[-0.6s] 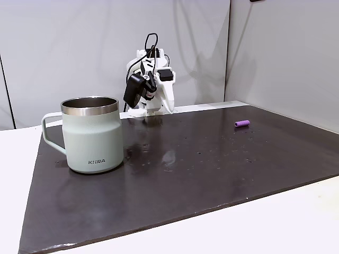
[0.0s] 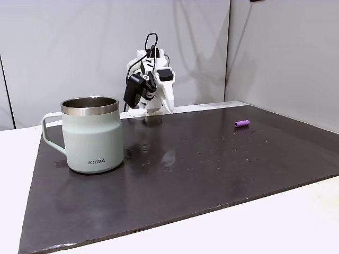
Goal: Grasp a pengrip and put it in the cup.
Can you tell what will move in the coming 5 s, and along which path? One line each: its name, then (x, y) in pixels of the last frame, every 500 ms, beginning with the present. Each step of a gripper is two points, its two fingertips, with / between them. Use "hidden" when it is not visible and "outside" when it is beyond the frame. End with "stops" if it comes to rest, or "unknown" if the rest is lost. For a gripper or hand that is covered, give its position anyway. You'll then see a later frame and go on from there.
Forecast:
purple pen grip: (242, 124) (242, 124) (242, 124) (242, 124) (242, 124) (242, 124) (242, 124) (237, 121) (209, 104) (181, 88) (147, 75)
white robot gripper: (172, 112)/(171, 113) (196, 102)/(193, 104) (219, 93)/(215, 94) (237, 93)/(230, 94) (246, 109)/(235, 106) (252, 122)/(239, 118) (248, 128)/(236, 123) (242, 124)/(234, 121) (212, 107)/(207, 105) (183, 89)/(181, 89) (147, 77)/(147, 78)

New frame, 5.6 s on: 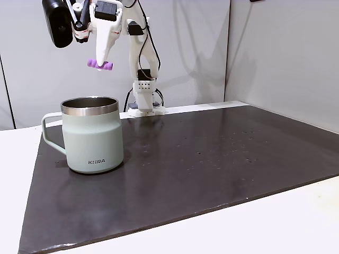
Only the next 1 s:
purple pen grip: (100, 65) (91, 65) hidden
white robot gripper: (100, 66)/(100, 70) (91, 66)/(91, 70) (92, 41)/(95, 66)

